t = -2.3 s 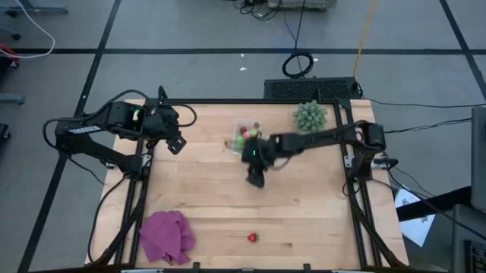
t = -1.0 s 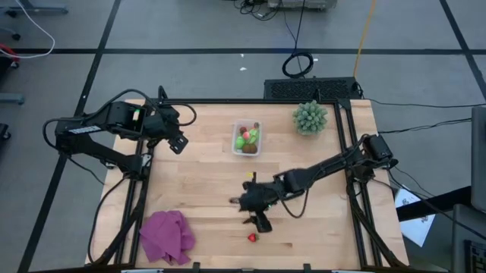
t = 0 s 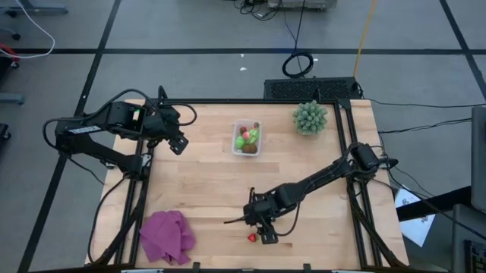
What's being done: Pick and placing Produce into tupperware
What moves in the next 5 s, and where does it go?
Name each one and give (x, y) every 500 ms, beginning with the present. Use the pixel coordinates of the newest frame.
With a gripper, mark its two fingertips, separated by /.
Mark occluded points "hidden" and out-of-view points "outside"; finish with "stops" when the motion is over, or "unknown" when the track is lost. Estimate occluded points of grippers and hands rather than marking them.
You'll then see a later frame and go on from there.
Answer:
red strawberry: (253, 237) (252, 242) (246, 259) (241, 255) stops
robot's left gripper: (174, 126)/(183, 134) (174, 126)/(183, 134) (174, 126)/(183, 134) (180, 137)/(187, 147) (187, 165)/(191, 178) (192, 202)/(194, 215) (187, 216)/(189, 230) (207, 235)/(207, 249) (227, 247)/(227, 261) (229, 252)/(230, 265) (234, 244)/(235, 257)
robot's right gripper: (257, 232)/(255, 222) (255, 246)/(253, 236) (254, 248)/(252, 238) (254, 237)/(253, 227) (256, 234)/(254, 224) (252, 218)/(251, 208) (235, 186)/(235, 176) (241, 157)/(242, 144) (246, 163)/(246, 150) (245, 165)/(246, 153) (245, 168)/(245, 154)

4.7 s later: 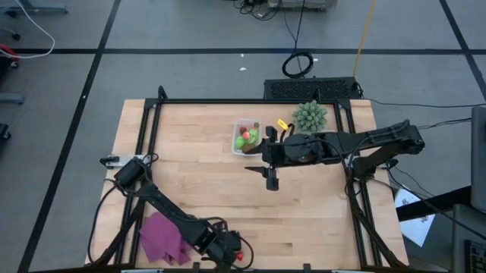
robot's left gripper: (231, 248)/(232, 261) (234, 244)/(236, 257) (236, 247)/(237, 260) (240, 244)/(242, 257) (243, 241)/(245, 253) (243, 240)/(245, 252) (243, 240)/(245, 250) (244, 240)/(245, 248) (244, 231)/(246, 238) (245, 221)/(246, 229) (245, 197)/(247, 205)
robot's right gripper: (245, 166)/(245, 153) (245, 168)/(245, 155) (244, 167)/(244, 154) (244, 167)/(244, 154) (244, 167)/(244, 154) (244, 167)/(244, 154) (244, 167)/(244, 154) (244, 167)/(244, 154) (244, 167)/(244, 154) (241, 164)/(242, 151) (251, 154)/(251, 139)

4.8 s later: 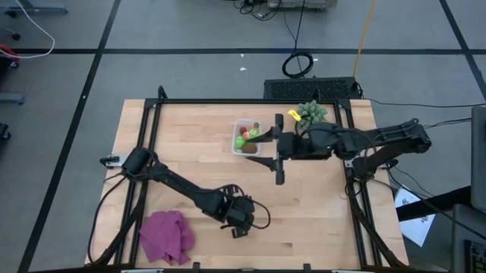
robot's left gripper: (244, 208)/(246, 216) (243, 174)/(245, 182) (238, 139)/(241, 146) (237, 123)/(240, 129) (237, 116)/(240, 121) (239, 124)/(241, 129) (240, 127)/(242, 133) (245, 131)/(247, 136) (243, 124)/(246, 129) stops
robot's right gripper: (246, 156)/(247, 142) (251, 154)/(251, 139) (251, 152)/(252, 137) (259, 140)/(261, 125) (259, 128)/(262, 113) (259, 118)/(263, 104) (259, 116)/(263, 102) (259, 119)/(263, 105) stops

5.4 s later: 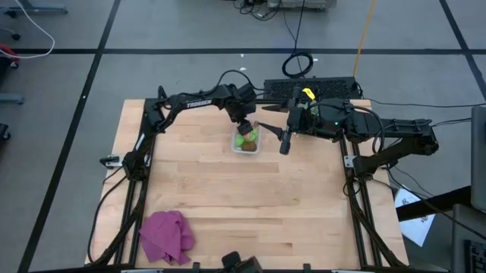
robot's left gripper: (242, 122)/(247, 130) (238, 115)/(243, 124) (209, 115)/(215, 128) (174, 134)/(178, 148) (176, 153)/(178, 166) (164, 139)/(165, 150) (174, 150)/(176, 159) (186, 154)/(188, 166) (187, 144)/(191, 155) (192, 148)/(193, 160) (192, 150)/(193, 161)
robot's right gripper: (259, 122)/(263, 108) (259, 122)/(263, 108) (270, 133)/(272, 119) (311, 134)/(311, 121) (314, 155)/(313, 144) (343, 146)/(340, 135) (327, 156)/(325, 145) (313, 149)/(314, 140) (311, 139)/(315, 131) (307, 148)/(310, 139) (304, 154)/(306, 145)

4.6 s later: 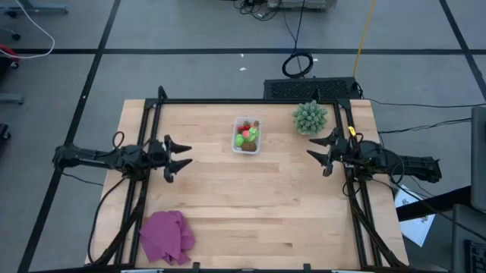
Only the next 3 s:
robot's right gripper: (307, 150)/(309, 140) (304, 157)/(305, 147) stops

